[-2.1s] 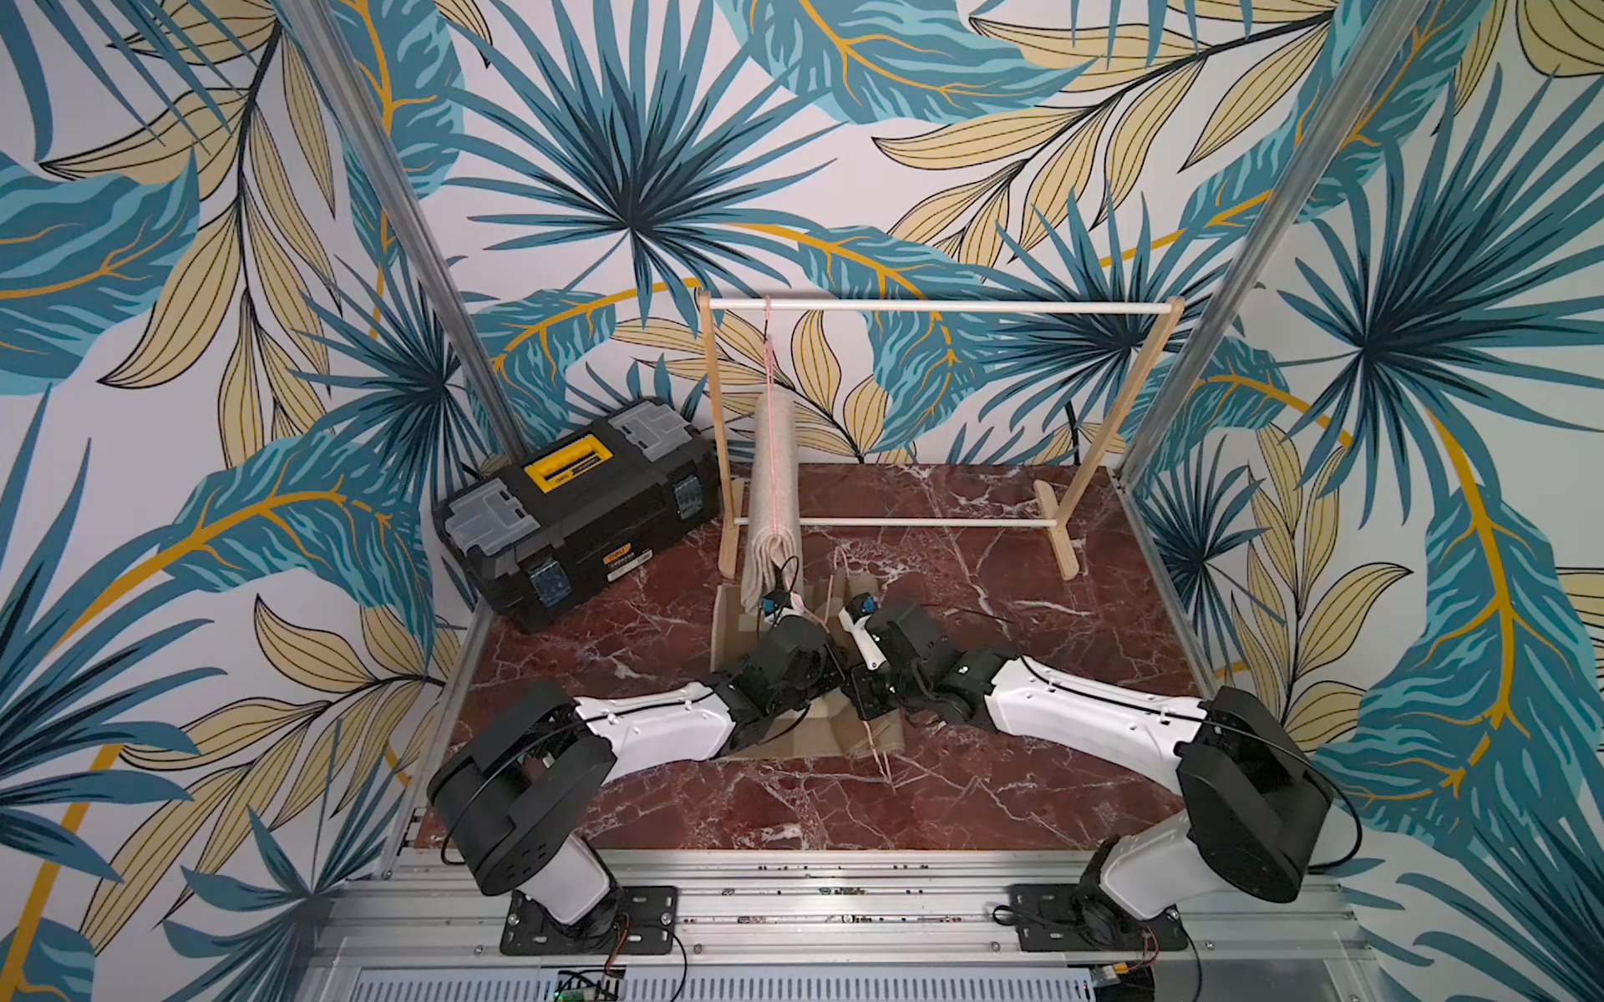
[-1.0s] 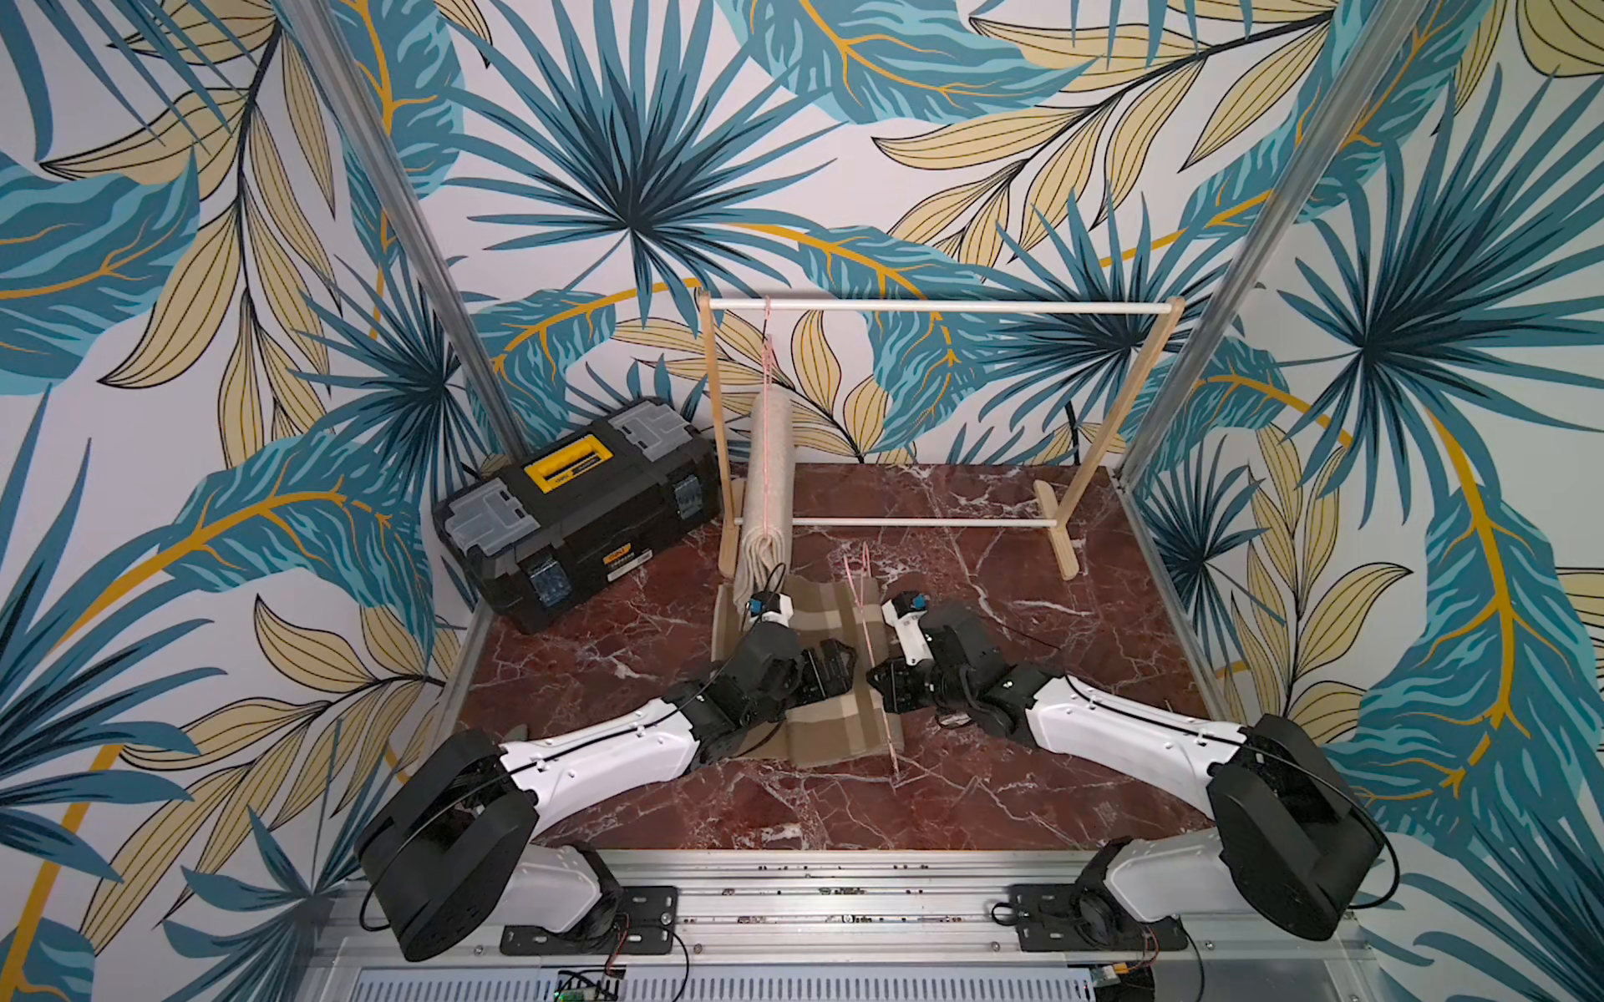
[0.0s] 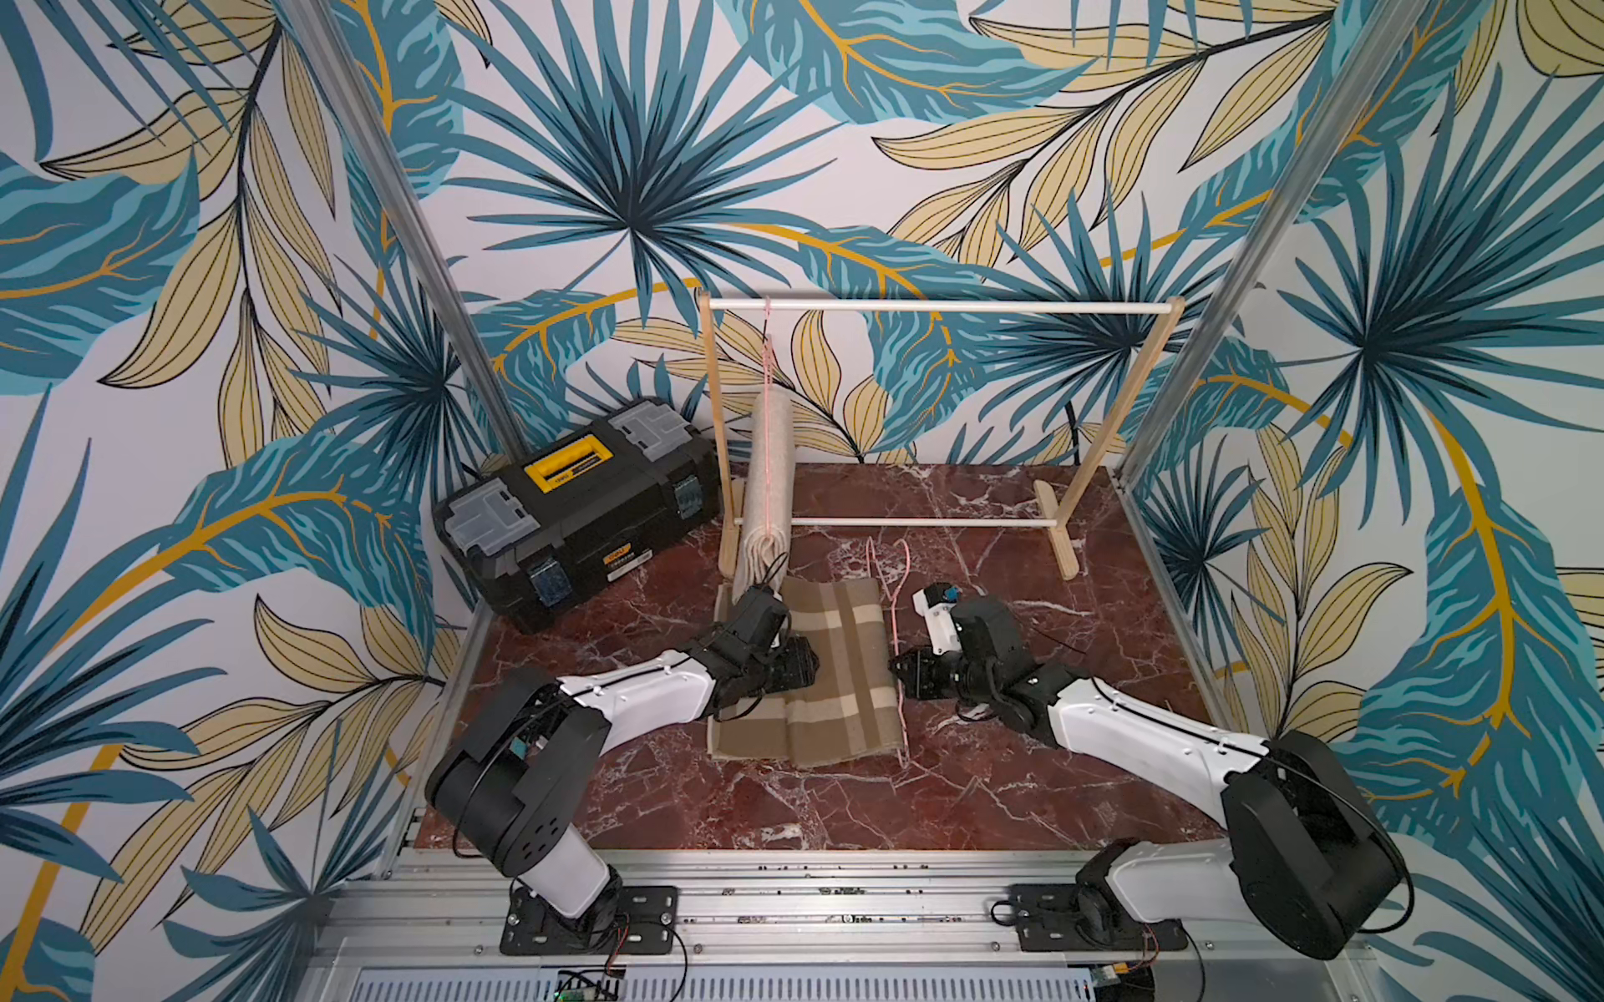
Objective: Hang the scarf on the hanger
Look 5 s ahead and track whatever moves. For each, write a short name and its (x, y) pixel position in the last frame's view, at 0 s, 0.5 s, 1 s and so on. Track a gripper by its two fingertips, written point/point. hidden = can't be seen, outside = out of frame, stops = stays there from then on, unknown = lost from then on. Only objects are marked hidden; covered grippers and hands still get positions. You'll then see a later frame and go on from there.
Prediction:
brown plaid scarf: (807, 669) (807, 669) (807, 669) (807, 669) (845, 680) stops
pink wire hanger: (897, 651) (897, 651) (897, 651) (924, 662) (957, 657) (960, 656) (960, 661) (962, 659) stops
robot's left gripper: (784, 670)/(817, 663) (777, 687)/(807, 680) (796, 682)/(798, 682) (769, 668)/(772, 668) (831, 676)/(834, 676) (815, 656)/(818, 656) (785, 683)/(788, 683) (784, 689)/(786, 688) (747, 701)/(800, 691) (769, 730)/(814, 724) (802, 748)/(831, 745)
robot's right gripper: (891, 665)/(893, 665) (890, 666)/(892, 665) (890, 666)/(893, 666) (924, 677)/(926, 677) (965, 685)/(967, 686) (974, 686)/(976, 687) (975, 694)/(978, 694) (976, 692)/(979, 693) (976, 688)/(979, 689) stops

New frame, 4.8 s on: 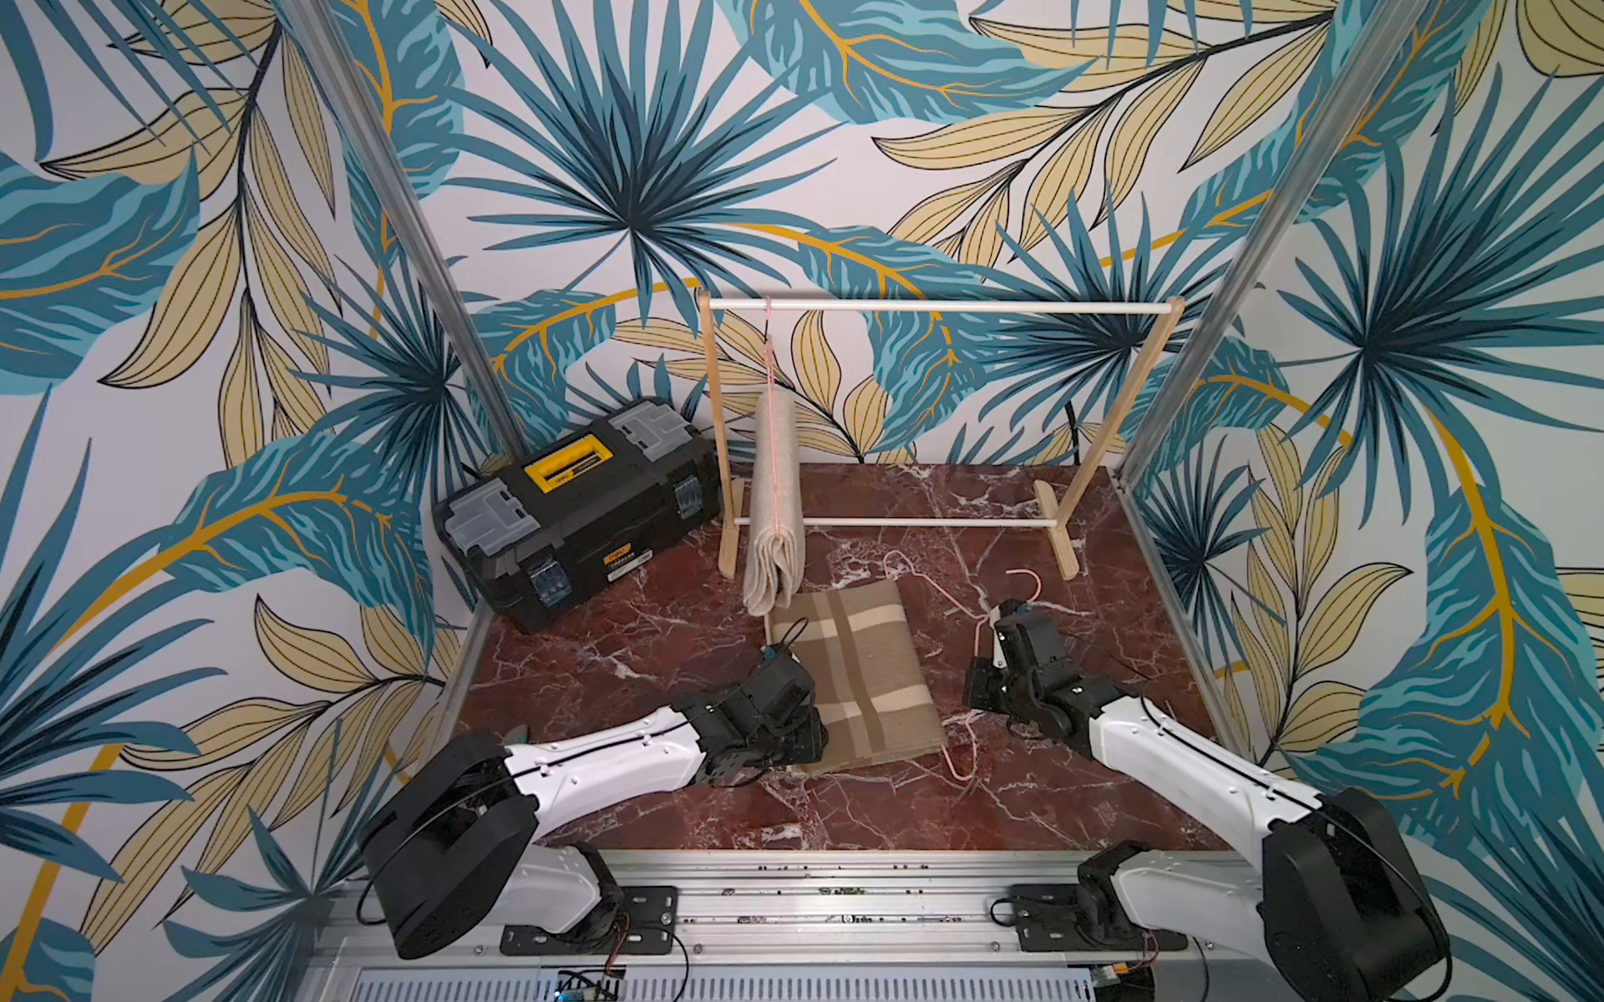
brown plaid scarf: (855, 676) (855, 676) (855, 676) (855, 676) (861, 672) (883, 649) (905, 612) (913, 567) (915, 535) (965, 478) (959, 455)
pink wire hanger: (955, 649) (955, 649) (955, 649) (955, 647) (961, 637) (957, 597) (947, 548) (937, 494) (939, 461) (983, 401) (994, 374)
robot's left gripper: (800, 742)/(826, 739) (800, 749)/(830, 745) (805, 755)/(824, 753) (804, 743)/(805, 743) (809, 758)/(810, 758) (806, 748)/(830, 747) (829, 637)/(861, 635) (851, 560)/(915, 558) (876, 580)/(937, 584) (855, 558)/(920, 564) (810, 555)/(875, 556)
robot's right gripper: (970, 679)/(972, 679) (969, 677)/(972, 678) (968, 678)/(971, 678) (968, 676)/(971, 676) (973, 670)/(976, 670) (970, 624)/(973, 624) (955, 569)/(958, 569) (948, 515)/(951, 515) (943, 487)/(947, 487) (998, 426)/(1002, 425) (1001, 386)/(1004, 386)

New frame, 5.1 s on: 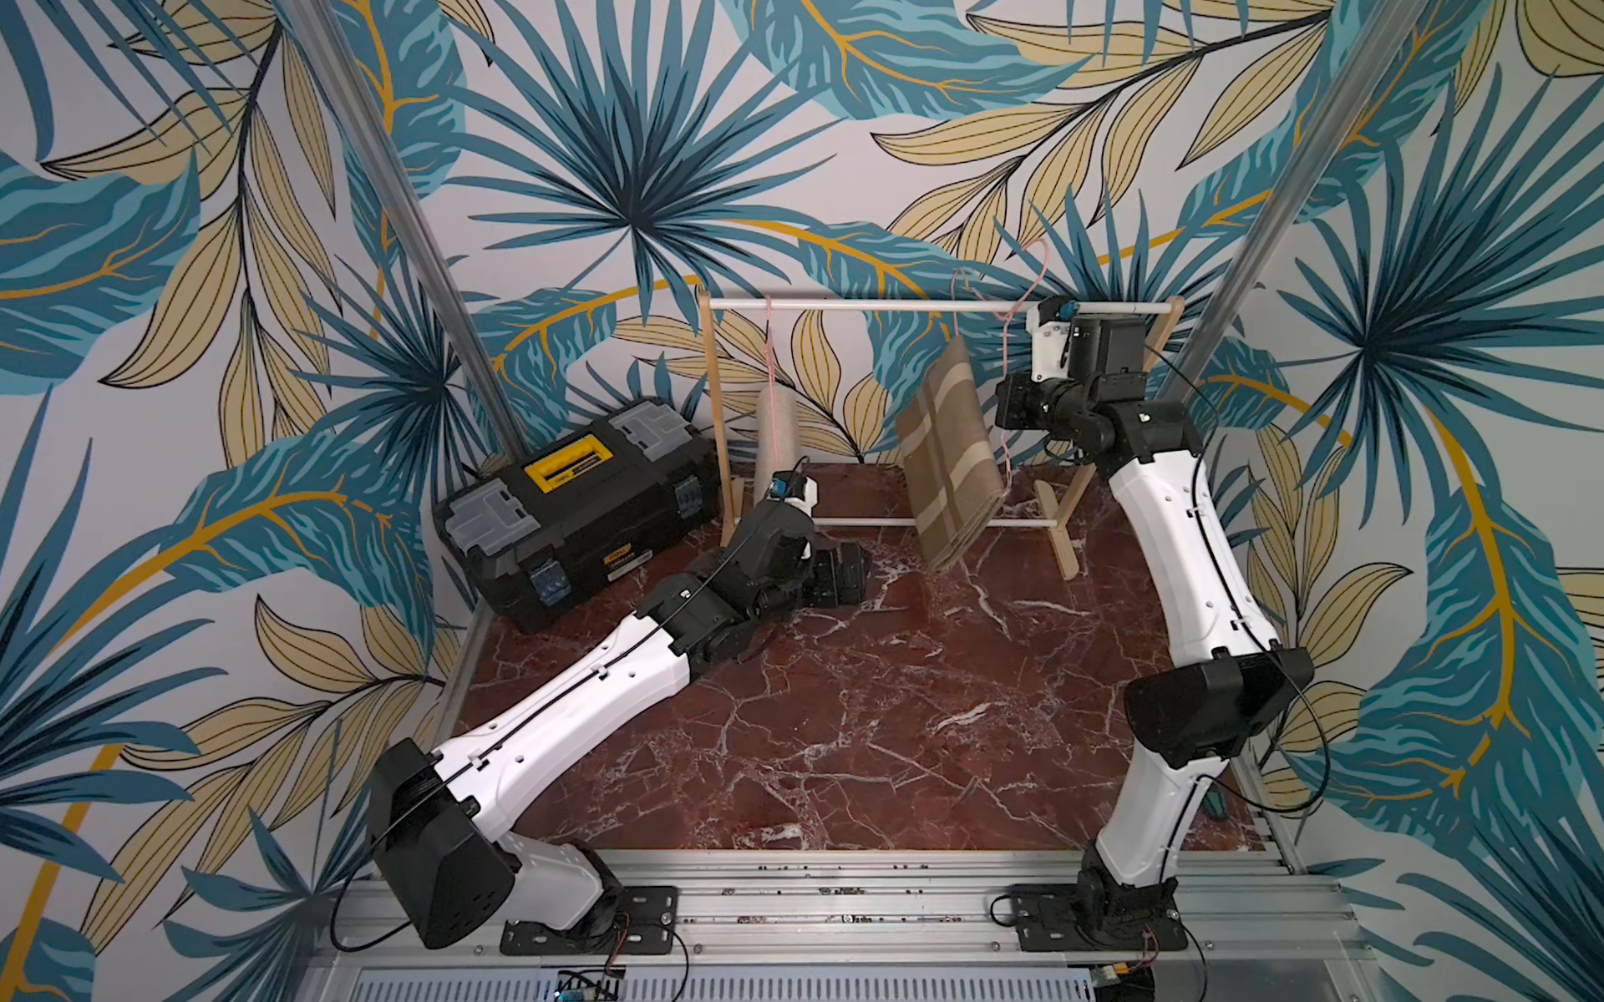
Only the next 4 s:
brown plaid scarf: (950, 453) (945, 506) (974, 504) stops
pink wire hanger: (993, 371) (972, 416) (988, 418) stops
robot's left gripper: (805, 558)/(868, 558) (811, 564)/(871, 562) (806, 559)/(870, 557) (744, 537)/(814, 540) (613, 625)/(682, 623) (597, 607)/(665, 604) (580, 609)/(644, 602) (595, 600)/(658, 600) (597, 598)/(660, 598)
robot's right gripper: (999, 388)/(1002, 388) (976, 435)/(979, 436) (964, 427)/(1013, 432) (1013, 483)/(1080, 491) (1024, 591)/(1089, 604) (1060, 597)/(1127, 616) (1062, 588)/(1128, 604) stops

